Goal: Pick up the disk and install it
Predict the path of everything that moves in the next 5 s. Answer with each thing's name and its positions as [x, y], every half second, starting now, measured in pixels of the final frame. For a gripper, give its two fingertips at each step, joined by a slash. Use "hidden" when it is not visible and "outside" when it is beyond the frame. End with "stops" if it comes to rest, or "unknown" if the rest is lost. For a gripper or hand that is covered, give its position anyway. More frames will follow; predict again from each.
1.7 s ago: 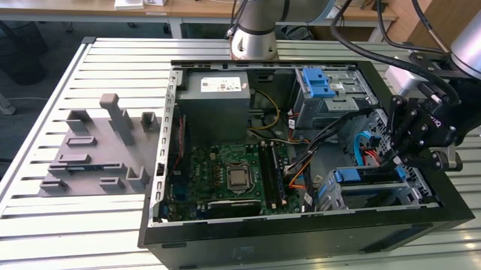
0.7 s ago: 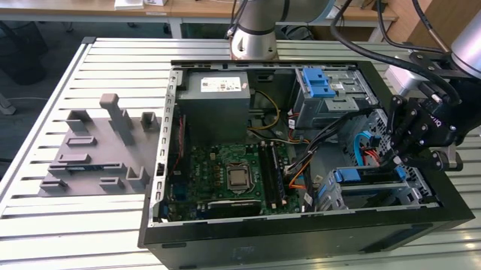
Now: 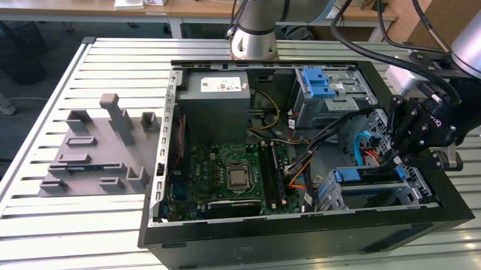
gripper: [388, 164]/[388, 165] [387, 165]/[387, 165] [386, 164]/[387, 165] [386, 163]/[386, 163] [381, 163]/[381, 163] [381, 162]/[381, 163] [383, 160]/[383, 160] [383, 158]/[383, 158] [382, 156]/[382, 157] stops

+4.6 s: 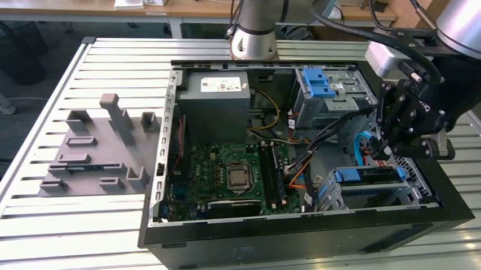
gripper: [379, 156]/[379, 156] [379, 154]/[380, 154] [379, 151]/[379, 151] [378, 148]/[378, 148] [379, 144]/[379, 144] [378, 139]/[378, 139] [375, 133]/[375, 134] [374, 133]/[375, 133] [373, 136]/[374, 136] [372, 139]/[372, 139] [372, 140]/[372, 140]

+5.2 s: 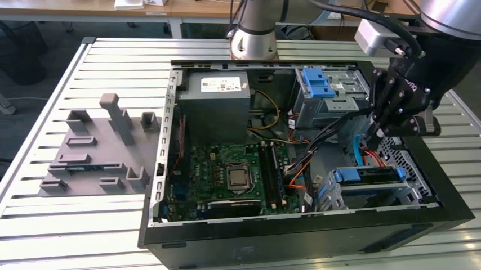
gripper: [372, 140]/[372, 141] [372, 140]/[374, 144] [372, 141]/[374, 145] [372, 141]/[376, 148] [372, 143]/[376, 150] [374, 147]/[376, 150] [372, 146]/[374, 149] [372, 147]/[374, 150] [374, 149]/[376, 152] [373, 151]/[375, 155] [373, 153]/[374, 156]

